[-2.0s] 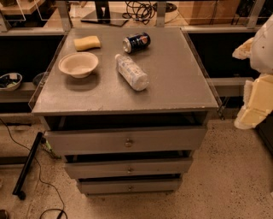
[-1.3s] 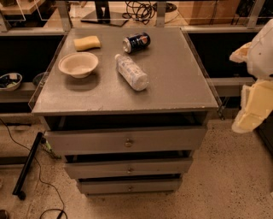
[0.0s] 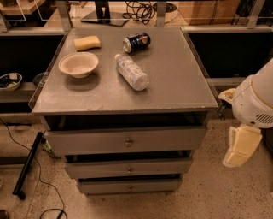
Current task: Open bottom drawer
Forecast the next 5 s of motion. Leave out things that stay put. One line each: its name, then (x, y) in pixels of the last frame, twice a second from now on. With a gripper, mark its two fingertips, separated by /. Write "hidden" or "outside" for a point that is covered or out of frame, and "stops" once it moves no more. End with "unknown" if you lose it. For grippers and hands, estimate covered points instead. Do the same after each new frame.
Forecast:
white robot gripper with yellow fingers: (219, 97)/(225, 164) (207, 115)/(212, 183) (198, 129)/(201, 196) (191, 137)/(195, 202) (188, 141)/(192, 202) (183, 147)/(189, 205) (179, 158)/(186, 216) (177, 165)/(184, 217) (174, 171)/(182, 217) (171, 178)/(178, 217) (171, 182)/(175, 217)

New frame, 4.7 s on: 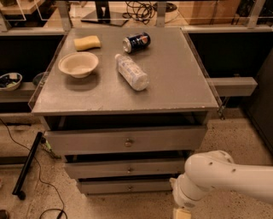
white robot gripper with yellow fingers: (170, 180)/(176, 217) (171, 182)/(174, 217) (173, 184)/(174, 217) (173, 186)/(174, 217) (170, 186)/(170, 217) (167, 188)/(166, 217) (164, 187)/(161, 217) (161, 185)/(155, 217) (159, 184)/(152, 217) (157, 183)/(149, 217) (155, 182)/(147, 216)

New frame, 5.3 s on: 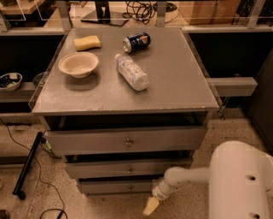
white robot gripper with yellow fingers: (153, 181)/(145, 214) (150, 177)/(142, 209) (149, 176)/(140, 206) (148, 176)/(139, 207) (147, 176)/(139, 208) (149, 180)/(142, 211) (154, 188)/(150, 217) (153, 187)/(148, 217) (151, 184)/(145, 216) (150, 181)/(142, 214) (147, 177)/(138, 208)

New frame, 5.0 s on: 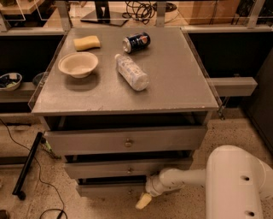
white robot gripper with yellow fingers: (147, 177)/(138, 208) (146, 177)/(137, 209) (145, 177)/(136, 211) (144, 178)/(135, 210) (143, 180)/(136, 202) (142, 182)/(137, 196) (142, 182)/(137, 195) (142, 184)/(138, 195) (141, 185)/(138, 194) (140, 187)/(138, 194) (140, 188)/(138, 195)

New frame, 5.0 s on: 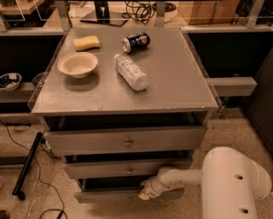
white robot gripper with yellow fingers: (140, 188)/(138, 195) (140, 188)/(138, 195) (139, 188)/(137, 196) (140, 189)/(138, 197) (141, 190)/(139, 198) (141, 191)/(139, 198) (142, 192)/(140, 199) (142, 192)/(140, 200) (142, 192)/(140, 200) (142, 192)/(140, 203) (143, 190)/(139, 212)

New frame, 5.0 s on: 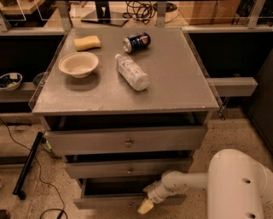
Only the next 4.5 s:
white robot gripper with yellow fingers: (143, 190)/(139, 212) (148, 185)/(140, 216) (148, 183)/(139, 216) (147, 184)/(138, 215) (148, 186)/(139, 217) (150, 188)/(141, 217) (151, 189)/(142, 217) (147, 197)/(143, 212) (147, 198)/(144, 210) (146, 199)/(144, 207)

